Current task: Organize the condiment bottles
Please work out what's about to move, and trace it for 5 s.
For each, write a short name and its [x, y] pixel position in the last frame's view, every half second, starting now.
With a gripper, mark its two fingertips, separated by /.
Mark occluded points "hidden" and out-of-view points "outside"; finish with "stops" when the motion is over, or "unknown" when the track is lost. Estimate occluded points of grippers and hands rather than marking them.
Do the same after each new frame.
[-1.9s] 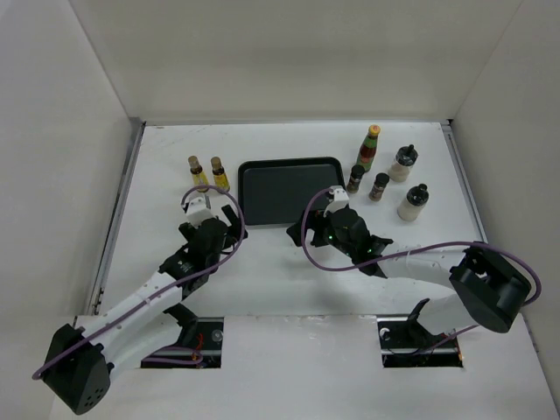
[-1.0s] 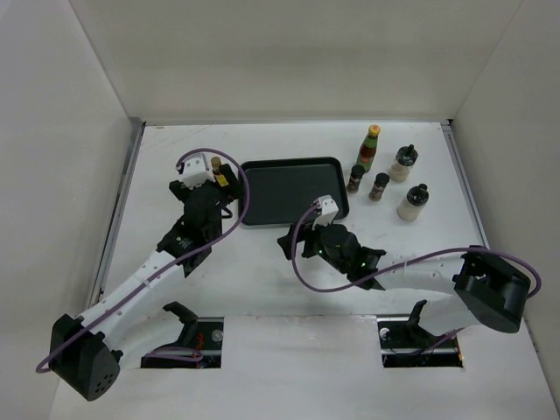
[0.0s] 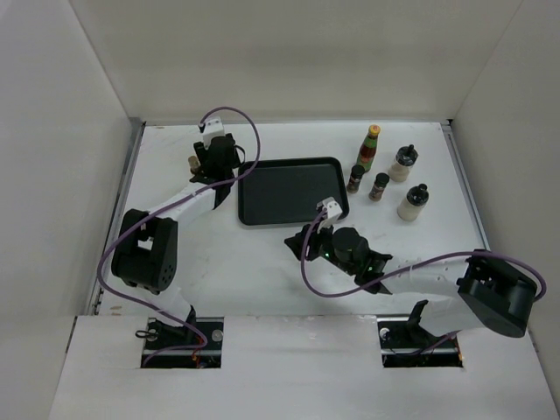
small yellow-label bottle: [198, 174] [198, 174] [198, 174] [198, 174] hidden hidden hidden [198, 174] hidden [274, 144] hidden
robot's left gripper: [212, 158]/[227, 154] [213, 157]/[221, 155] [219, 145]/[227, 142] [241, 150]/[249, 148] [239, 148]/[261, 145] [193, 143]/[219, 131] [184, 169]/[201, 160] [187, 163]/[194, 159] [190, 146]/[198, 142] [251, 103]/[261, 101] [273, 135]/[281, 135]
robot's right gripper: [285, 239]/[295, 234] [288, 234]/[299, 230] [289, 233]/[302, 228] [292, 232]/[305, 227] [292, 232]/[305, 228] [296, 231]/[301, 229] [291, 236]/[300, 233] [291, 235]/[301, 232] [292, 235]/[302, 231] [298, 231]/[301, 230] [301, 226]/[308, 224]

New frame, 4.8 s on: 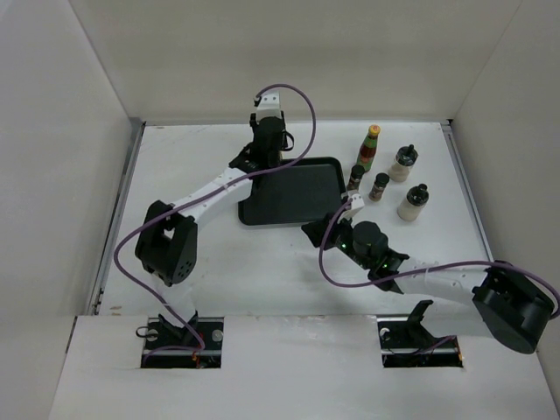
black-capped spice jar: [355, 178] [355, 178] [355, 178] [355, 178] [355, 178] [355, 178] [355, 178] [344, 166] [276, 188] [254, 205] [253, 206]
robot's left gripper: [269, 128]/[277, 128] [272, 148]/[280, 148] [257, 154]/[284, 152] [257, 120]/[293, 117] [207, 204]/[230, 195] [199, 220]/[224, 206] [203, 219]/[228, 205] [204, 219]/[229, 205] [194, 223]/[216, 206] stops
robot's right gripper: [301, 226]/[307, 224] [301, 227]/[309, 224] [298, 229]/[311, 225] [305, 228]/[306, 227] [334, 189]/[350, 191] [353, 163]/[375, 167] [351, 166]/[365, 168] [352, 160]/[365, 161] [262, 178]/[275, 174] [247, 199]/[259, 194] [275, 178]/[296, 173]

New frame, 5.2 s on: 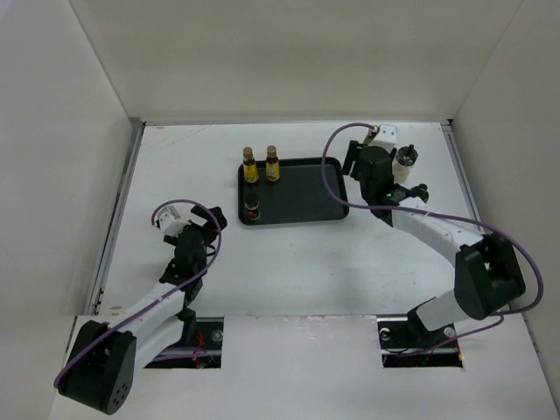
black-capped spice jar: hidden [379, 186] [348, 181] [270, 167] [253, 182] [252, 190] stops
white shaker with black lid: [413, 202] [413, 202] [413, 202] [413, 202] [413, 202] [413, 202] [413, 202] hidden hidden [339, 179] [291, 185]
robot's right gripper: [348, 158]/[371, 162] [375, 172]/[395, 177] [361, 171]/[375, 173] [265, 157]/[278, 154] [248, 175]/[260, 171] [246, 183]/[262, 177] [259, 153]/[281, 149] [415, 170]/[439, 185] [410, 189]/[429, 200] [362, 173]/[382, 179] [271, 179]/[290, 176]

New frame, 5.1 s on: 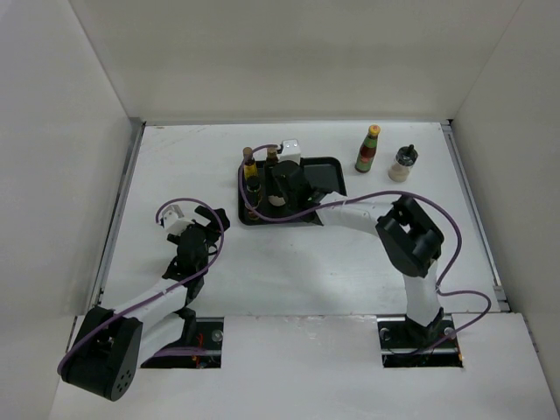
white shaker with black lid: [403, 164] [403, 164] [403, 164] [403, 164] [403, 164] [403, 164] [403, 164] [399, 167] [376, 177] [304, 188] [276, 200]
robot's right gripper: [270, 179]/[288, 175] [268, 185]/[287, 181] [265, 184]/[284, 180] [262, 176]/[281, 173] [262, 173]/[286, 169] [339, 148]/[365, 153] [398, 157]/[422, 168] [396, 152]/[416, 160] [374, 171]/[393, 176] [293, 182]/[313, 179] [267, 196]/[286, 191]

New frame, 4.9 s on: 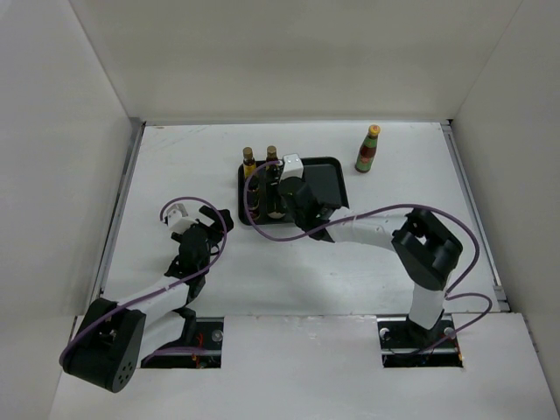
yellow-capped red sauce bottle: [367, 149] [367, 149] [367, 149] [367, 149] [369, 149] [353, 156] [325, 168] [311, 167] [295, 157] stops
robot's right gripper: [268, 195]/[287, 190] [265, 197]/[290, 191] [338, 137]/[366, 140] [365, 114]/[391, 119] [371, 127]/[381, 128] [351, 112]/[363, 112] [322, 142]/[332, 140] [306, 142]/[317, 141] [292, 134]/[302, 132] [282, 131]/[309, 128] [357, 156]/[384, 166]

